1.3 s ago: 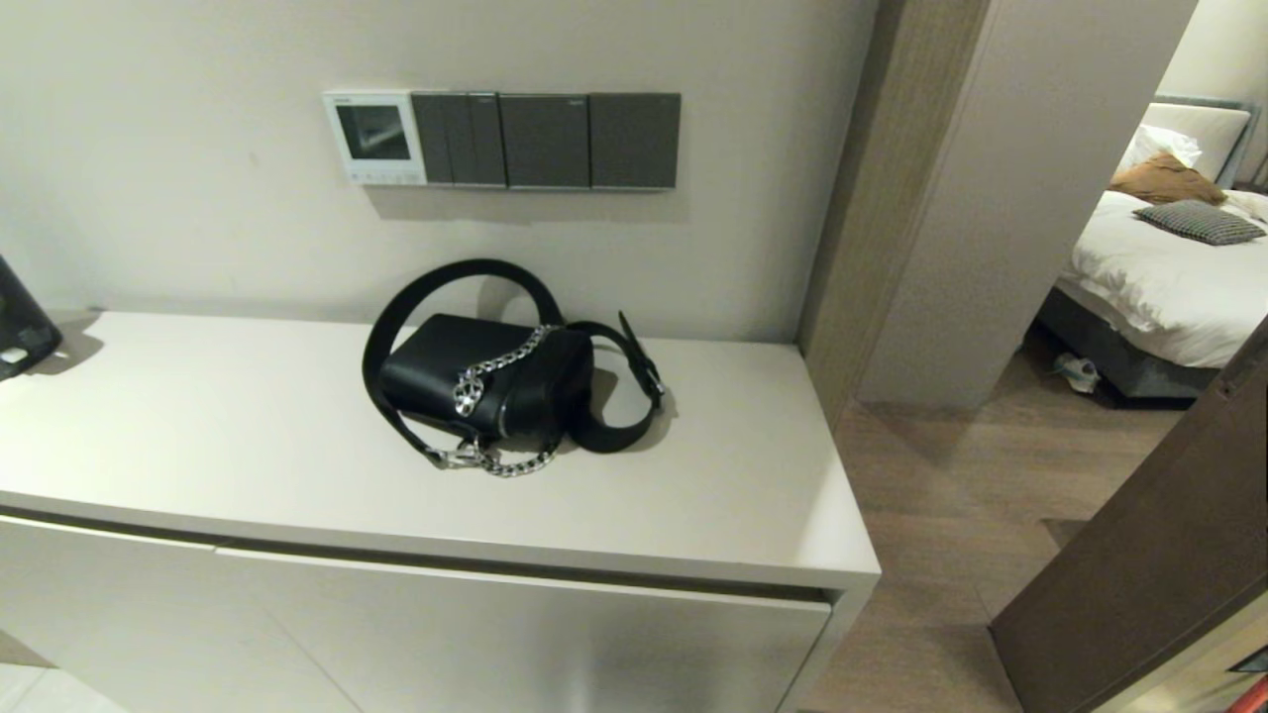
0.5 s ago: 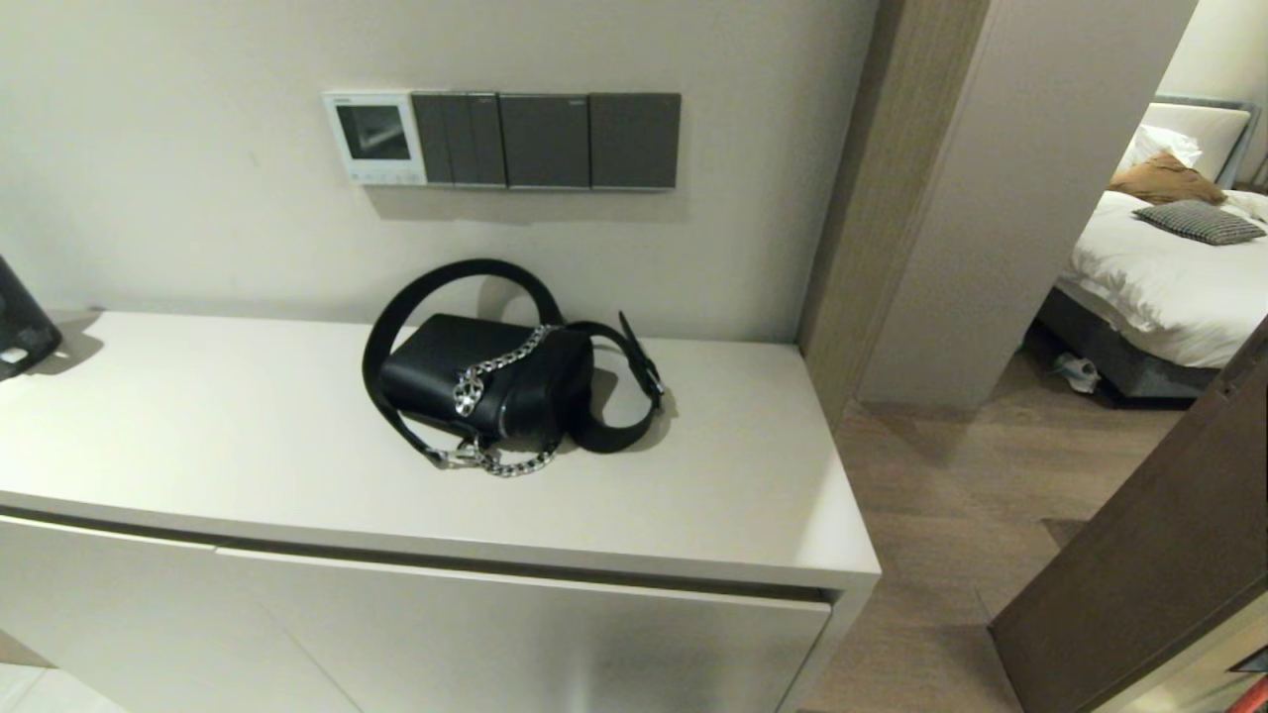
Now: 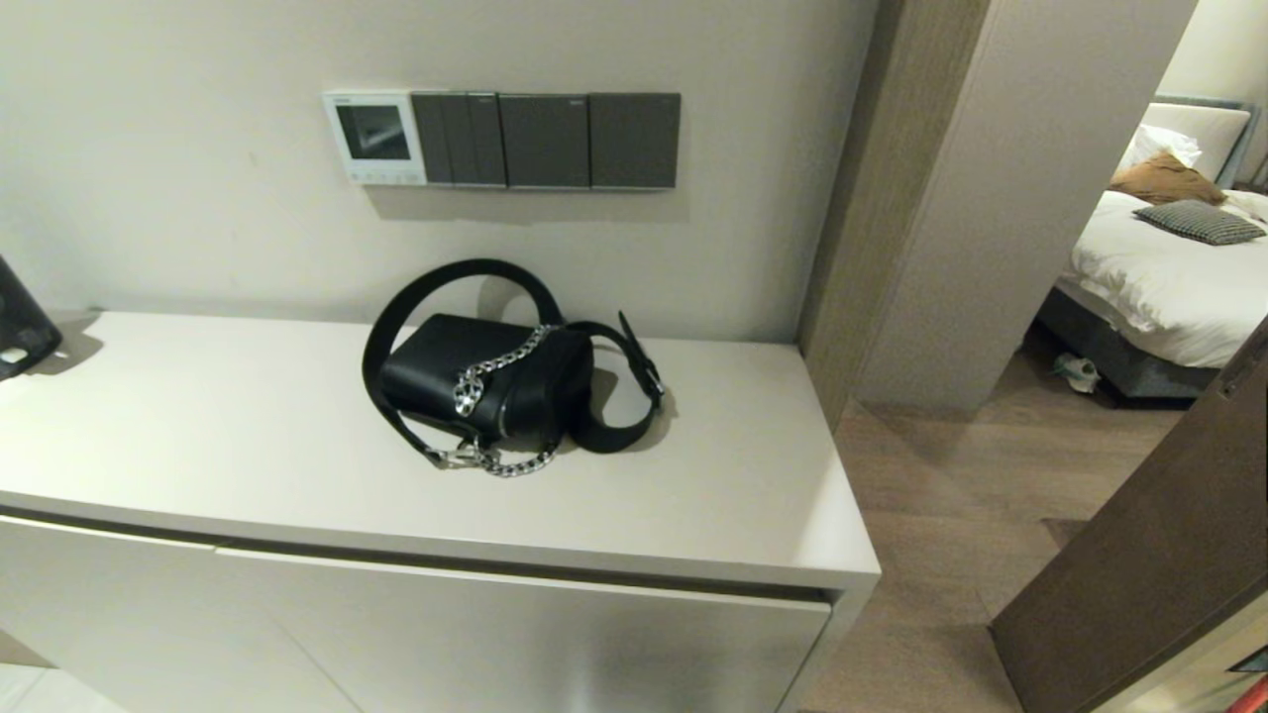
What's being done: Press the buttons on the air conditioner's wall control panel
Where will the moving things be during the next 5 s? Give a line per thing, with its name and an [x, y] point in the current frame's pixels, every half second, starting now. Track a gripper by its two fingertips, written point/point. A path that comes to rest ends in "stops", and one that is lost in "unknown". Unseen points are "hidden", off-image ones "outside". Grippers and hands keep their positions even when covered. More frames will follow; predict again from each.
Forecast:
robot's left gripper: outside outside outside [196, 93]/[198, 93] [347, 130]/[349, 130] [389, 155]/[391, 155] [394, 149]/[396, 149] [395, 162]/[397, 162] [405, 178]/[407, 178] stops

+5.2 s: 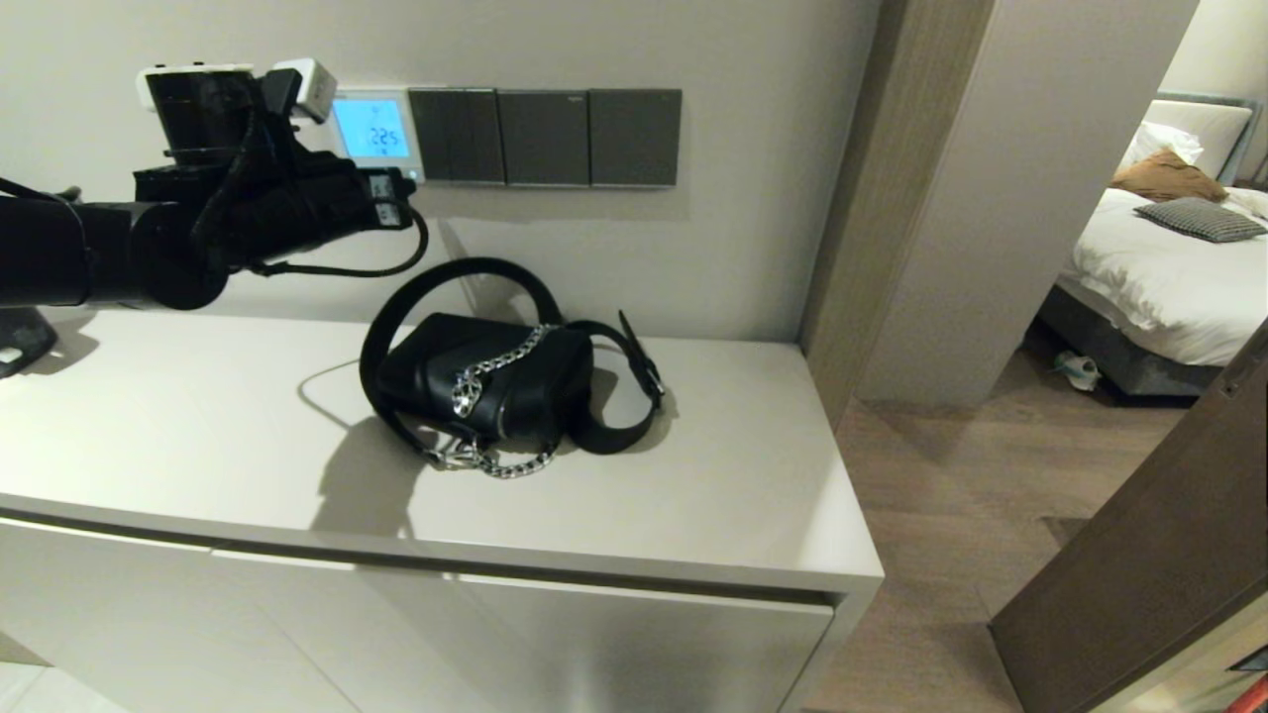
robot's left gripper: [406, 183]/[408, 183] [403, 183]/[404, 183] [388, 165]/[390, 165] [384, 160]/[385, 160] [370, 170]/[372, 170] [369, 173]/[370, 173] [373, 177]/[374, 177] [379, 177]/[380, 177] [388, 179]/[389, 179] stops

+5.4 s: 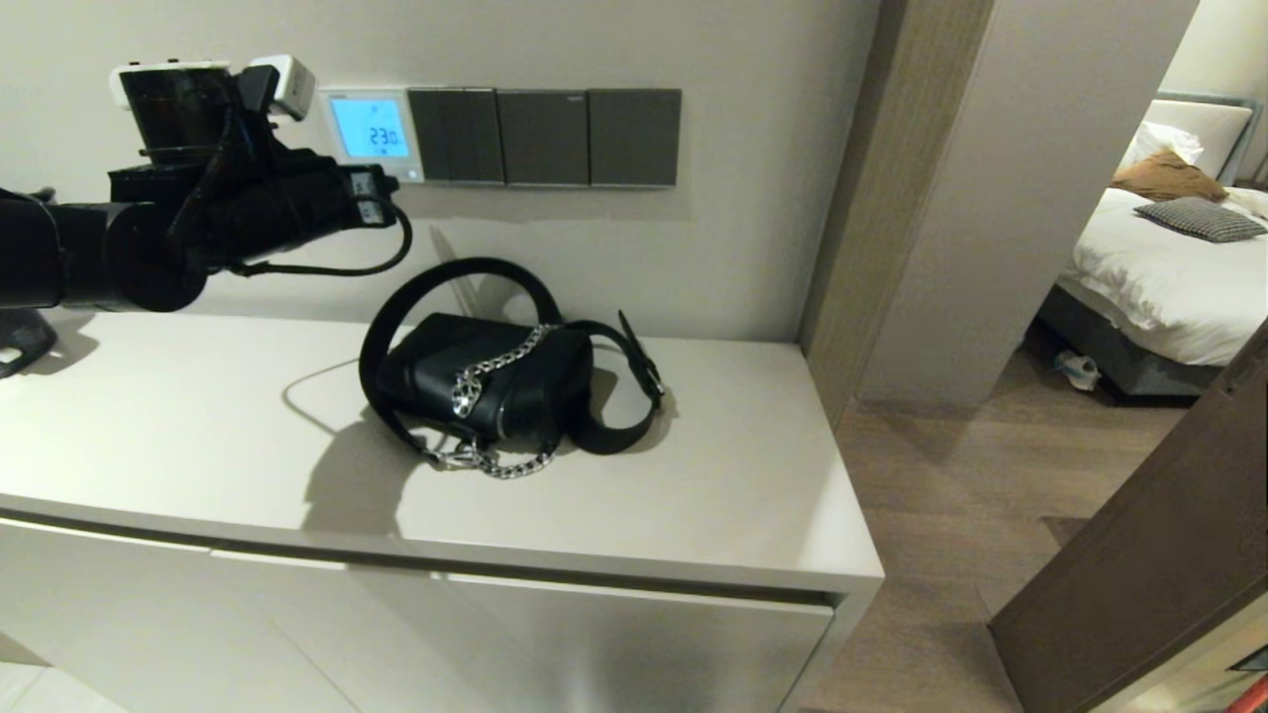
robot's left gripper: [389, 181]/[391, 181] [390, 179]/[392, 179] [394, 183]/[395, 183] [393, 183]/[395, 183] [390, 179]/[392, 179] [393, 180]/[395, 180] [392, 181]/[394, 181] [388, 181]/[390, 181] [355, 174]/[356, 174] [223, 157]/[226, 157] outside

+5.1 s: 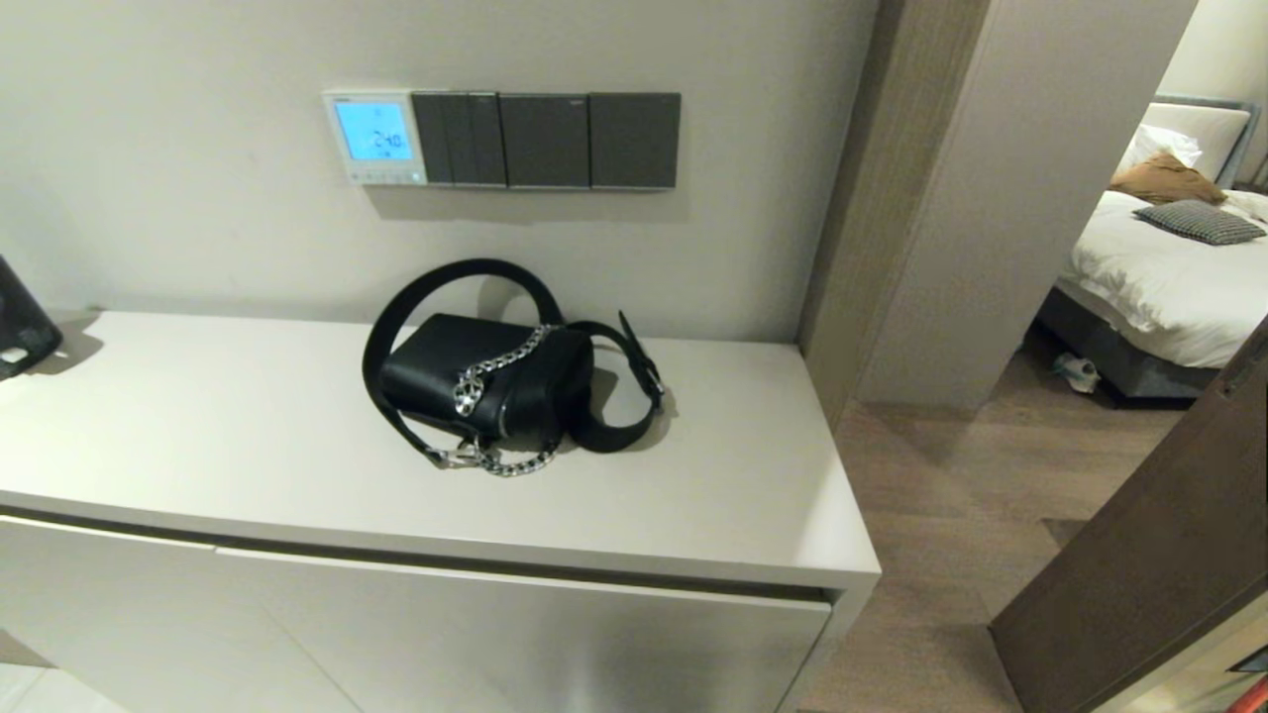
robot's left gripper: outside outside [40, 644]/[44, 644] [40, 698]/[43, 698] outside outside outside outside stops

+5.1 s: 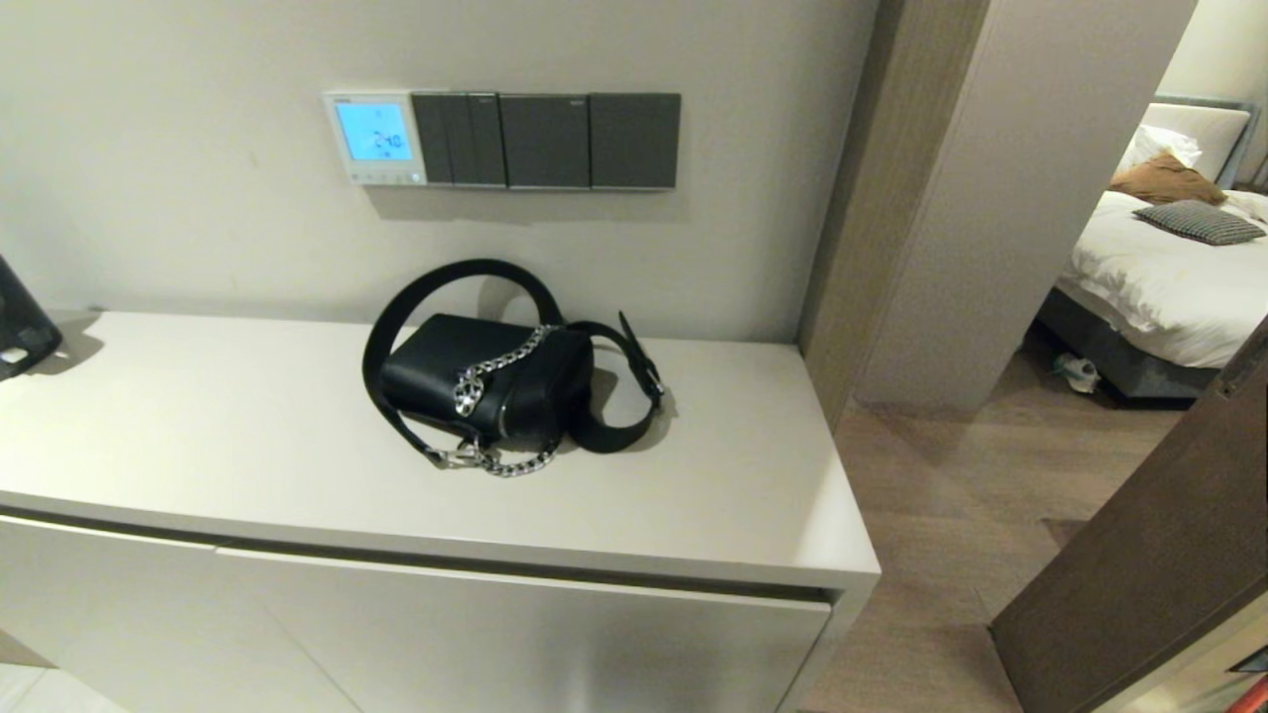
robot's left gripper: outside outside outside outside outside outside outside [204, 179]/[207, 179] [327, 139]/[329, 139] [378, 163]/[380, 163] [394, 177]/[396, 177]

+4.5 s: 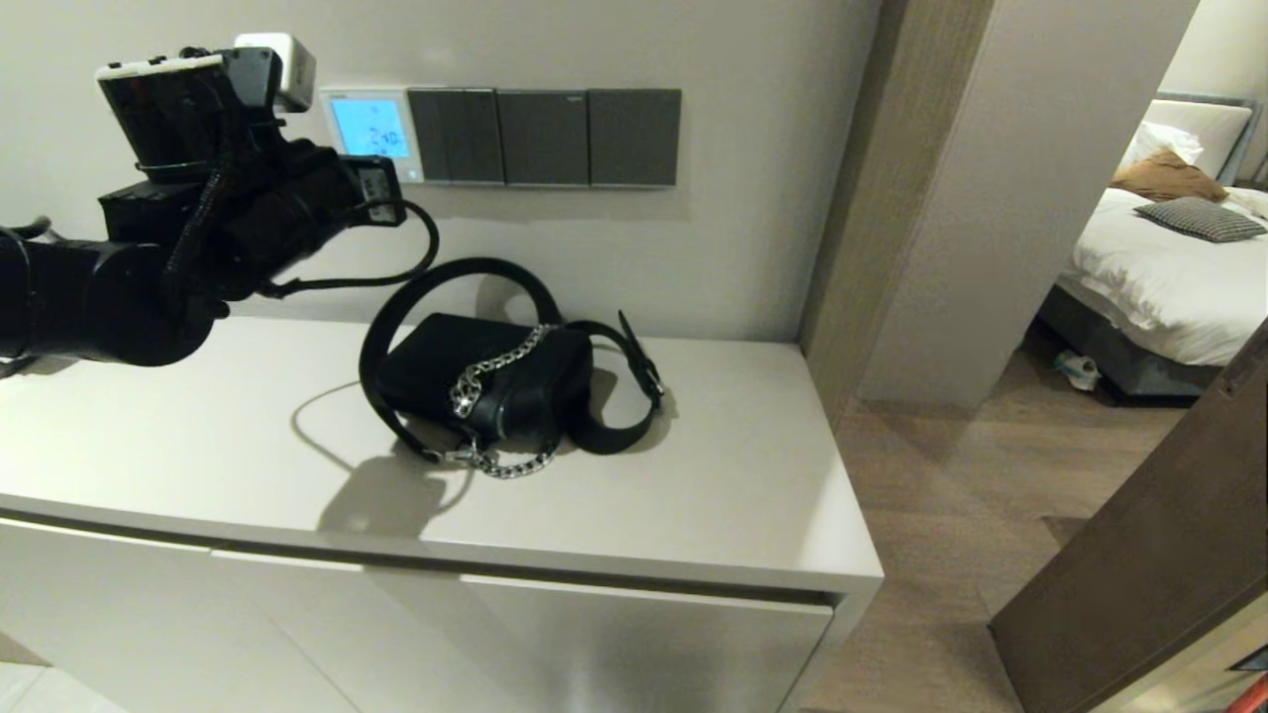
robot's left gripper: [376, 161]/[378, 161] [393, 177]/[395, 177] [403, 177]/[405, 177] [404, 176]/[406, 176] [401, 183]/[403, 183] [367, 151]/[369, 151] [260, 130]/[263, 131] [16, 186]/[20, 186] outside outside outside

